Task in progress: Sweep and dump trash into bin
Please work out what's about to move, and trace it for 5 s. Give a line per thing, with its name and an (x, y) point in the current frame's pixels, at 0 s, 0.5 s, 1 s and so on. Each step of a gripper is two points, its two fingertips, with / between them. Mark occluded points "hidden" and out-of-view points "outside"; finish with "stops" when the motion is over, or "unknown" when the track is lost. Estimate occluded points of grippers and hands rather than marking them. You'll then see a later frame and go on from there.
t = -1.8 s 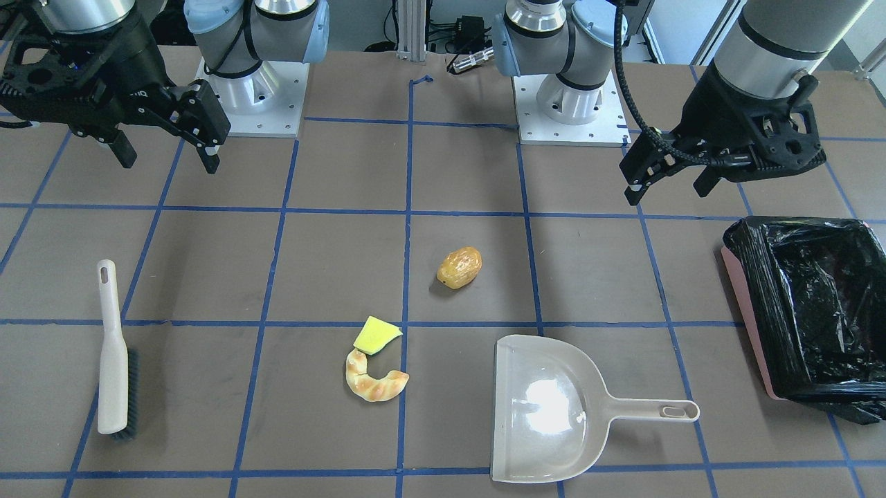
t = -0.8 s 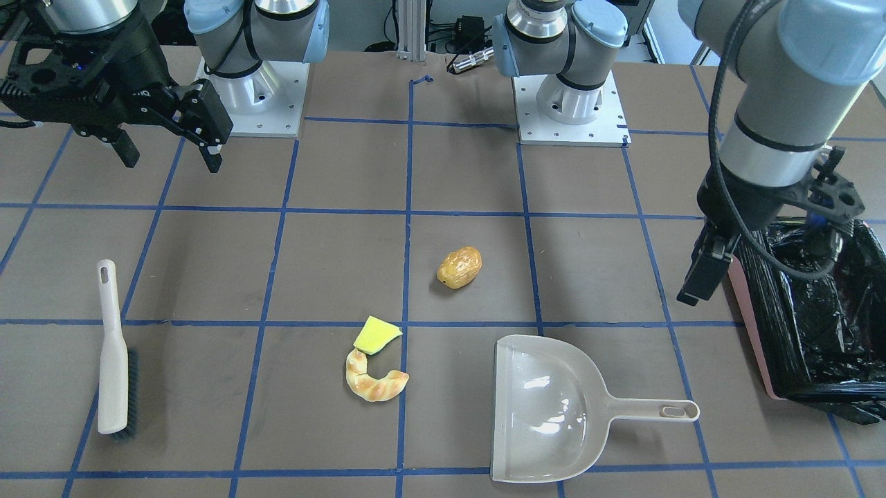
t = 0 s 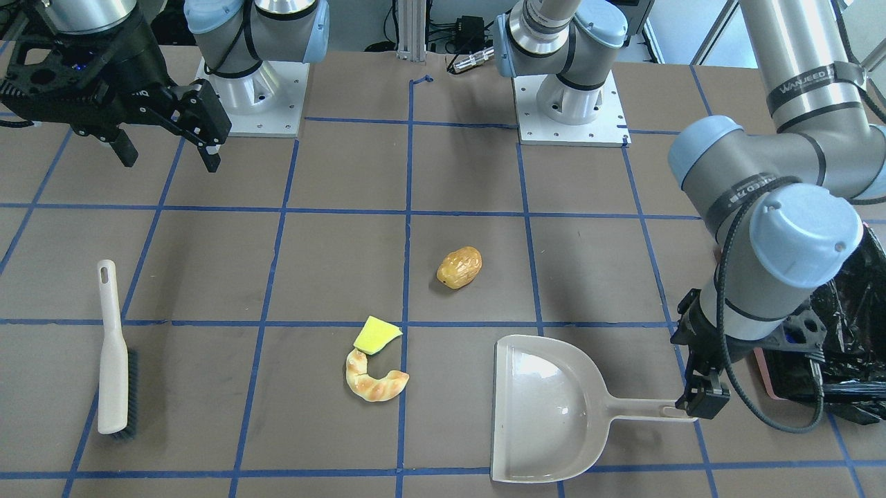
white hand brush: (113, 354) (113, 354) (113, 354) (113, 354) (113, 354) (113, 354) (115, 354) (130, 354) (138, 348) (193, 339) (285, 327)
beige dustpan: (573, 409) (573, 409) (573, 409) (572, 413) (568, 419) (550, 402) (531, 385) (510, 372) stops
robot's left gripper: (677, 346)/(683, 406) (672, 380)/(681, 438) (660, 385)/(671, 442) (649, 397)/(656, 434) (645, 413)/(649, 434) (651, 403)/(654, 424) (607, 381)/(607, 402) (584, 371)/(584, 390) stops
robot's right gripper: (214, 169)/(138, 163) (212, 170)/(136, 165) (176, 205)/(101, 202) (119, 223)/(55, 244) (120, 259)/(62, 283) (130, 274)/(75, 296) (134, 276)/(88, 292) (125, 280)/(107, 286) (126, 277)/(110, 281) (199, 262)/(183, 264) (315, 251)/(300, 249)

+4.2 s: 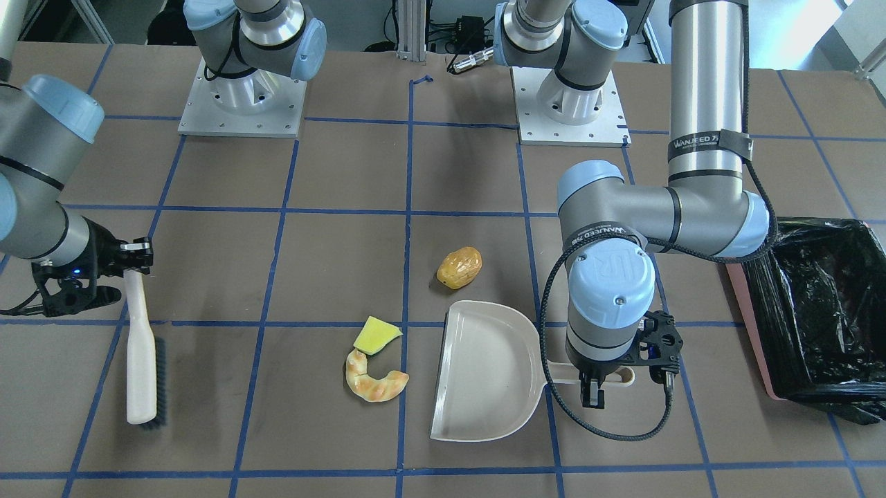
white hand brush: (141, 346) (233, 334) (316, 329) (381, 343) (446, 357) (435, 354) (404, 347) (410, 339) (441, 333) (417, 305) (392, 276)
beige dustpan: (511, 371) (510, 372) (509, 372) (509, 372) (509, 372) (509, 372) (509, 372) (509, 372) (512, 371) (532, 359) (551, 347)
yellow-green sponge piece: (377, 335) (377, 335) (385, 336) (410, 340) (436, 344) (442, 344) (442, 344) (468, 351) (514, 362) (532, 360) (550, 357)
curved croissant: (374, 379) (374, 379) (389, 382) (438, 393) (486, 404) (496, 406) (494, 405) (494, 405) (495, 404) (513, 393) (532, 381)
robot's left gripper: (587, 369)/(587, 389) (587, 370)/(587, 390) (587, 371)/(587, 391) (587, 371)/(587, 391) (587, 371)/(587, 391) (587, 371)/(588, 391) (588, 371)/(588, 391) (588, 371)/(588, 391) (587, 371)/(587, 391) (588, 371)/(588, 391) (613, 364)/(613, 384)
robot's right gripper: (148, 269)/(132, 273) (250, 258)/(234, 258) (348, 251)/(333, 250) (406, 267)/(392, 266) (466, 283)/(452, 284) (463, 277)/(448, 278) (427, 265)/(411, 266) (417, 252)/(402, 251) (463, 263)/(449, 263) (416, 258)/(401, 257) (401, 209)/(386, 206)

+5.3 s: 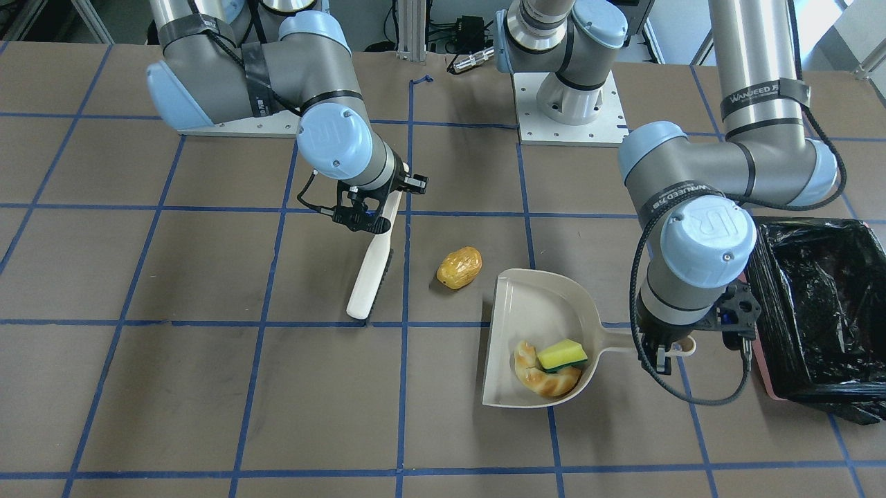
white hand brush: (375, 257) (412, 262) (447, 267) (428, 269) (410, 272) (391, 274) (280, 306) (162, 340) (92, 362) (91, 366) (90, 369)
beige dustpan: (565, 339) (554, 303) (544, 268) (545, 272) (547, 276) (548, 279) (645, 281) (748, 283) (833, 287) (875, 300) (875, 324)
yellow-brown potato: (460, 267) (468, 269) (477, 271) (492, 267) (508, 262) (524, 258) (620, 255) (721, 253) (814, 255) (870, 263) (862, 270)
yellow-green sponge piece: (562, 356) (549, 318) (537, 281) (539, 283) (542, 285) (544, 288) (644, 287) (751, 287) (814, 286) hidden hidden
curved croissant: (544, 373) (535, 337) (526, 302) (527, 304) (528, 307) (529, 310) (629, 312) (735, 315) (827, 316) (878, 318) (880, 326)
robot's left gripper: (642, 339)/(643, 359) (629, 280)/(630, 297) (609, 258)/(611, 273) (609, 260)/(612, 275) (612, 265)/(615, 280) (617, 268)/(620, 285) (677, 270)/(683, 289) (815, 267)/(829, 287) outside outside outside
robot's right gripper: (408, 186)/(395, 183) (445, 178)/(432, 174) (471, 201)/(458, 200) (492, 208)/(479, 210) (473, 194)/(459, 194) (423, 201)/(408, 198) (303, 248)/(288, 245) (173, 281)/(156, 279) (121, 280)/(104, 279) (115, 290)/(97, 290) (116, 293)/(99, 294)

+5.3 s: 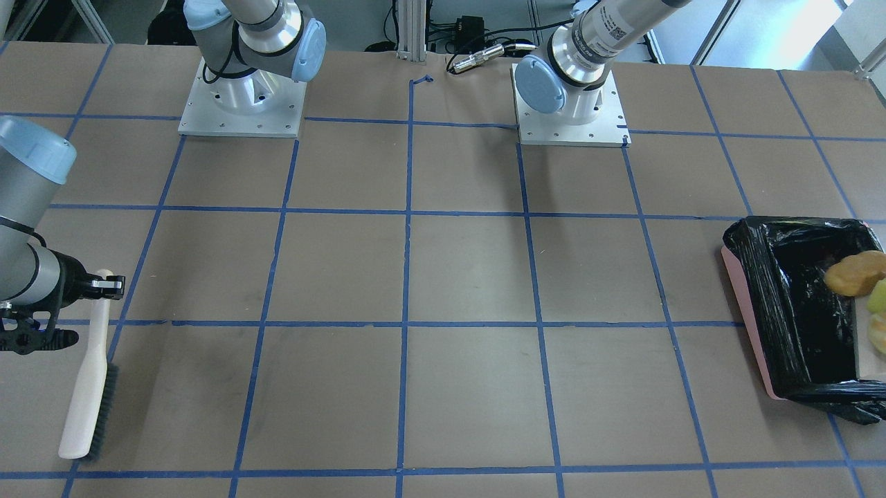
beige dustpan: (875, 340) (879, 339) (876, 334) (857, 321) (786, 339) (690, 372) (624, 395) (615, 401) (607, 406) (598, 412) (597, 411)
yellow-brown potato: (857, 274) (812, 271) (781, 270) hidden hidden (781, 270) hidden hidden hidden hidden hidden
yellow-green sponge piece: (879, 297) (865, 317) (856, 331) hidden hidden hidden hidden hidden hidden hidden hidden
curved croissant: (881, 332) (834, 330) (802, 329) hidden hidden (802, 329) hidden hidden hidden hidden hidden
robot's left gripper: outside outside outside outside outside (778, 368)/(785, 390) (705, 397)/(709, 418) (684, 406)/(687, 427) (676, 407)/(679, 428) stops
robot's right gripper: (117, 294)/(100, 294) (128, 294)/(87, 294) (114, 279)/(51, 278) (93, 212)/(19, 210) (217, 179)/(142, 170) (241, 182)/(173, 174) (240, 189)/(164, 180) stops

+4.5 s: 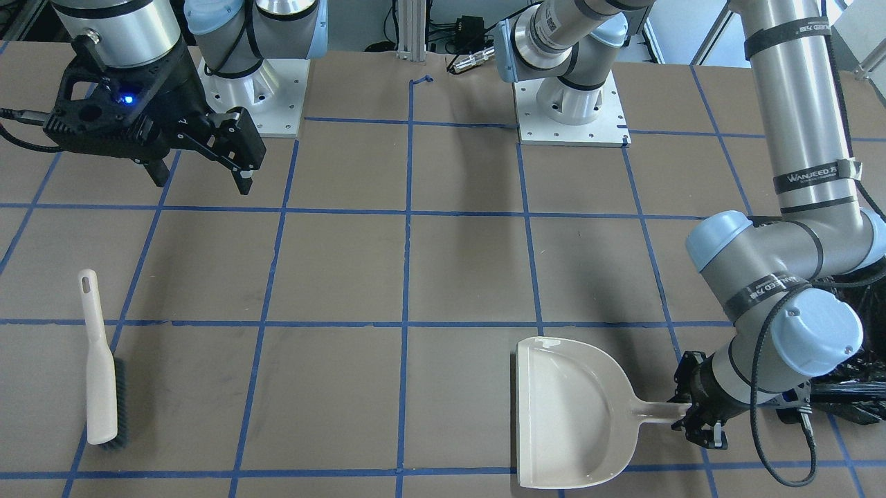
robot's left gripper: (672, 408)/(676, 428) (670, 407)/(674, 427) (672, 410)/(676, 430) (671, 408)/(676, 429) (664, 401)/(670, 432) (681, 385)/(686, 422) (733, 317)/(714, 350) (717, 266)/(668, 290) (673, 228)/(614, 235) (682, 187)/(617, 186) (674, 176)/(608, 174)

